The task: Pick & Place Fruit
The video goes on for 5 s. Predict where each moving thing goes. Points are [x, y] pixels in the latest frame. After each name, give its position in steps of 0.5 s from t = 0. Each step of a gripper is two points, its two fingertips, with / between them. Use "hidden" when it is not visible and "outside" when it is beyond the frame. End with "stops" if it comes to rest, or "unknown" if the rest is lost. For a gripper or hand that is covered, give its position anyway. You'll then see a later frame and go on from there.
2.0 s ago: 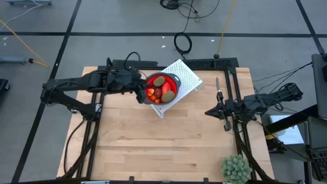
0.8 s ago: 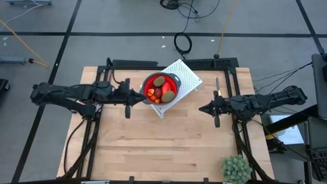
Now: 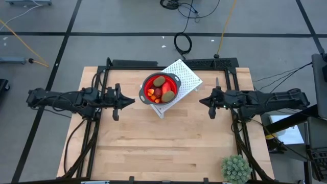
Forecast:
robot's left gripper: [136, 101]/[136, 101] [131, 101]/[131, 101] [129, 100]/[129, 101] [129, 101]/[129, 101] [129, 102]/[129, 103] stops
robot's right gripper: [199, 101]/[199, 101] [205, 95]/[205, 95] [217, 94]/[217, 94] [220, 98]/[222, 97] [220, 101]/[226, 98] [219, 102]/[225, 101] [218, 101]/[224, 100] [218, 103]/[223, 102] [220, 103]/[222, 103] [220, 102]/[222, 102] [220, 96]/[222, 96]

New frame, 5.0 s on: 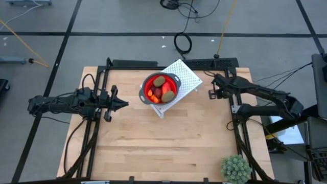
knife with cream handle: [219, 86] [216, 76] [209, 68] [203, 67] [202, 69] [198, 66] [194, 63] [192, 60] [190, 61] [186, 70] [183, 76]
robot's right gripper: [220, 96]/[222, 96] [219, 87]/[221, 87] [211, 81]/[212, 81] [204, 78]/[205, 77] [205, 82]/[205, 80] [202, 79]/[201, 77] [195, 74]/[196, 73] [197, 73]/[199, 72] [196, 74]/[198, 72] [194, 81]/[196, 80] [189, 85]/[191, 84]

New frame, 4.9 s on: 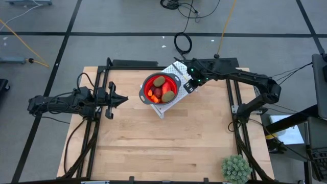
robot's right gripper: [190, 85]/[192, 83] [189, 84]/[191, 83] [191, 87]/[193, 85] [191, 86]/[193, 85] [189, 86]/[193, 84] [194, 78]/[196, 77] [199, 74]/[199, 74] [206, 78]/[206, 78] [215, 79]/[215, 79] [206, 92]/[206, 92] [212, 95]/[212, 95]

